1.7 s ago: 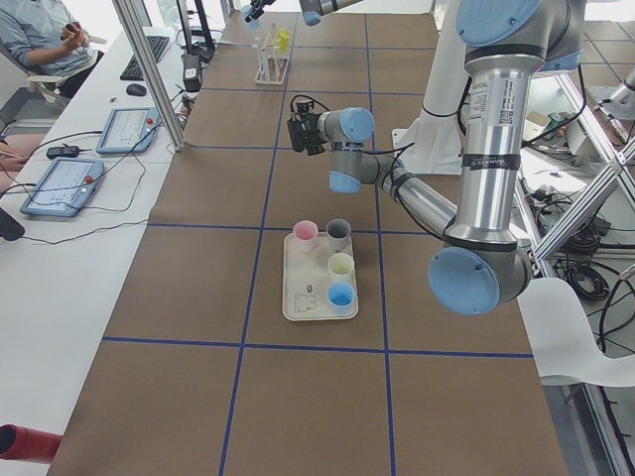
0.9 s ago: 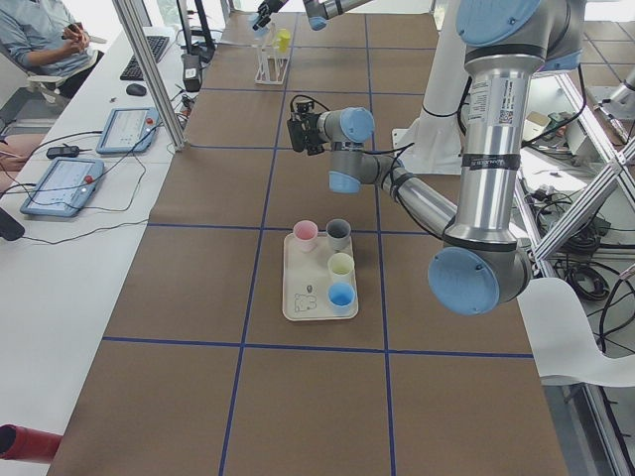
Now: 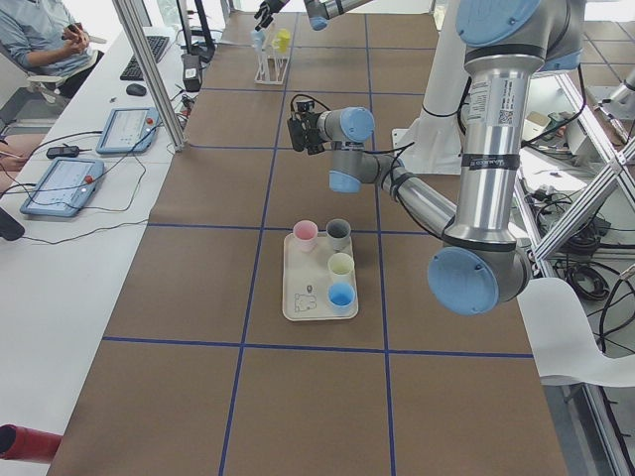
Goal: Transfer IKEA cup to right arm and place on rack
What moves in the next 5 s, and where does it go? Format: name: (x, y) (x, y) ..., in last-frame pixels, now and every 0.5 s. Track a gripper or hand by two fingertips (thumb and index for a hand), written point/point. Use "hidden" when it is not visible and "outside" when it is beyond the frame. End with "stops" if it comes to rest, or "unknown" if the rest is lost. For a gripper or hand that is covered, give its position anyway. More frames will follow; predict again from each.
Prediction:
robot's left gripper: (302, 143)/(296, 114) (301, 146)/(294, 117) (302, 182)/(300, 152) (320, 223)/(323, 195) (313, 236)/(319, 209) (305, 247)/(311, 222) (299, 251)/(305, 229) (296, 251)/(301, 231) (298, 251)/(303, 233) (303, 248)/(306, 238) (298, 243)/(298, 242)
robot's right gripper: (256, 30)/(255, 18) (254, 25)/(252, 16) (257, 13)/(256, 9) (266, 16)/(266, 19) (268, 23)/(270, 28) stops

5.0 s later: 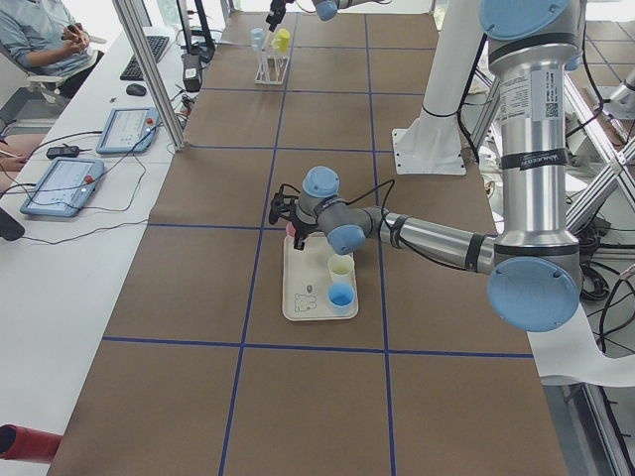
pink cup: (297, 232) (273, 196) (250, 161) (257, 119) (264, 85) (271, 73) (279, 62) (281, 59) stops
robot's left gripper: (297, 243)/(298, 242) (271, 220)/(272, 219) (254, 169)/(254, 168) (262, 130)/(261, 130) (275, 94)/(275, 93) (285, 80)/(285, 79) (288, 71)/(287, 70) (287, 67)/(287, 67) (289, 64)/(289, 64) stops
robot's right gripper: (268, 24)/(270, 31) (271, 35)/(274, 43) (277, 58)/(280, 68) (276, 57)/(281, 72) (276, 45)/(282, 66) (275, 40)/(281, 62) (276, 41)/(281, 64) (276, 42)/(281, 65) stops

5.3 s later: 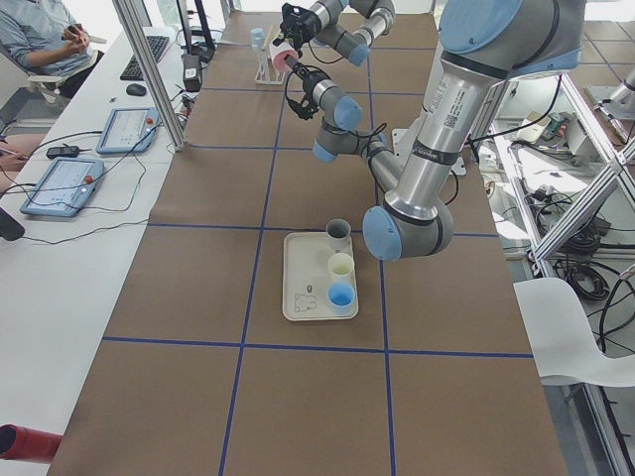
pink cup: (284, 56) (275, 47) (271, 39) (272, 32) (274, 26) (280, 25) (281, 27) (280, 29) (279, 31) (278, 34) (278, 40)
robot's left gripper: (300, 70)/(287, 57) (303, 75)/(288, 57) (304, 91)/(291, 70) (303, 116)/(294, 93) (305, 127)/(296, 103) stops
robot's right gripper: (274, 46)/(278, 64) (267, 37)/(270, 54) (258, 33)/(261, 46) (262, 28)/(263, 34) (269, 25)/(270, 22) (275, 24)/(276, 18) (277, 28)/(278, 21) (277, 32)/(278, 24) (275, 34)/(276, 26) (273, 37)/(274, 28) (275, 43)/(276, 34)

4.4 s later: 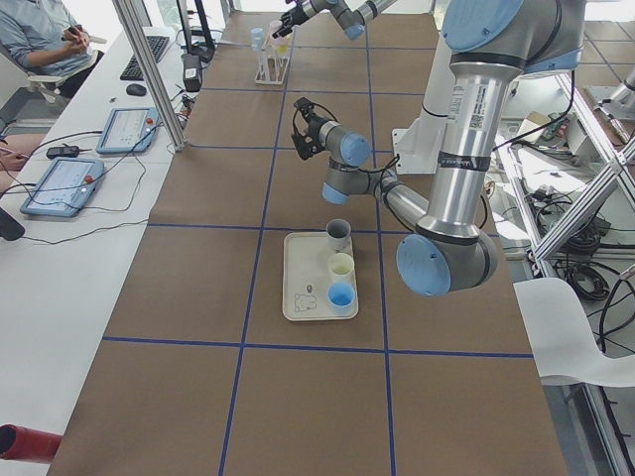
pink cup: (278, 33) (278, 39) (279, 46) stops
robot's left gripper: (305, 128)/(296, 104) (305, 129)/(296, 105) (305, 132)/(296, 108) (306, 140)/(299, 115) (295, 170)/(292, 141) (303, 227)/(307, 197) (315, 277)/(323, 248) (322, 310)/(333, 282) (327, 321)/(337, 294) (332, 319)/(343, 293) (332, 316)/(343, 294)
robot's right gripper: (273, 36)/(274, 28) (275, 42)/(275, 33) (277, 45)/(278, 34) (278, 40)/(278, 30) (282, 28)/(281, 22) (282, 27)/(282, 27) (280, 29)/(282, 32) (282, 33)/(283, 36) stops

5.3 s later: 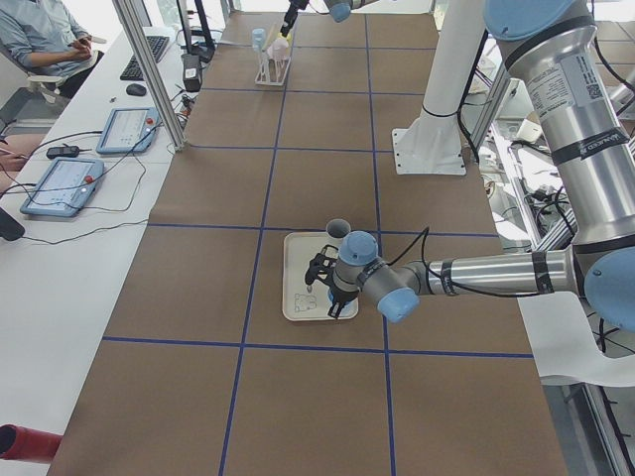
blue cup: (340, 297) (315, 282) (289, 267) (266, 224) (243, 168) (252, 130) (260, 101) (269, 94) (274, 87) (280, 80) (284, 77)
hand on the right: (79, 40)/(73, 44) (81, 39)/(76, 43) (82, 39)/(79, 43) (82, 39)/(79, 43) (82, 39)/(79, 43) (82, 39)/(79, 43) (83, 39)/(80, 43) (84, 39)/(81, 43) (87, 41)/(89, 45) (90, 43)/(97, 46) (92, 45)/(100, 48)
robot's left gripper: (335, 313)/(340, 304) (337, 305)/(337, 304) (298, 285)/(298, 284) (252, 235)/(252, 234) (247, 177)/(247, 176) (261, 134)/(260, 133) (266, 112)/(266, 111) (276, 103)/(276, 102) (280, 90)/(280, 89) (286, 89)/(285, 88) (291, 86)/(291, 86)
robot's right gripper: (282, 34)/(284, 37) (282, 34)/(283, 37) (283, 36)/(284, 39) (282, 38)/(283, 42) (276, 41)/(279, 48) (275, 43)/(280, 55) (288, 54)/(292, 71) (290, 55)/(295, 74) (287, 59)/(293, 78) stops

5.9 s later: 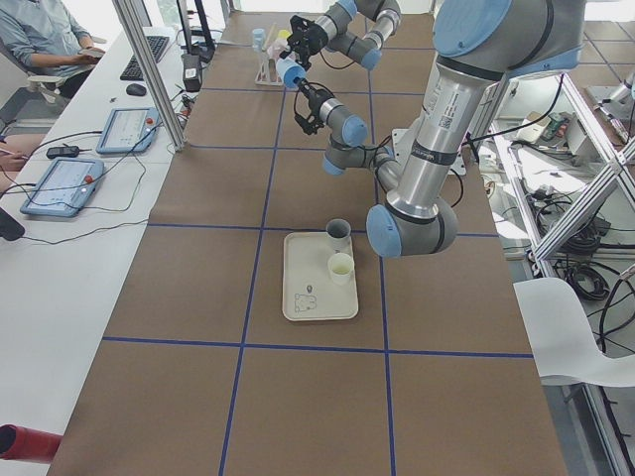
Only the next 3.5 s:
blue cup: (291, 72) (290, 72) (290, 72) (287, 70) (271, 57) (255, 44) (251, 34) (250, 26)
hand on the left: (91, 57)/(99, 59) (91, 57)/(99, 60) (91, 57)/(99, 60) (91, 58)/(99, 61) (88, 65)/(96, 67) (86, 71)/(93, 73) outside outside
robot's left gripper: (296, 80)/(296, 80) (297, 78)/(296, 77) (298, 79)/(296, 77) (304, 86)/(293, 70) (306, 92)/(295, 73) (294, 108)/(283, 84) (294, 133)/(288, 104) (293, 162)/(291, 131)
robot's right gripper: (281, 59)/(287, 78) (282, 60)/(287, 79) (281, 63)/(286, 78) (278, 61)/(283, 77) (259, 41)/(264, 57) (244, 35)/(248, 44) (245, 34)/(247, 33) (244, 26)/(244, 19)

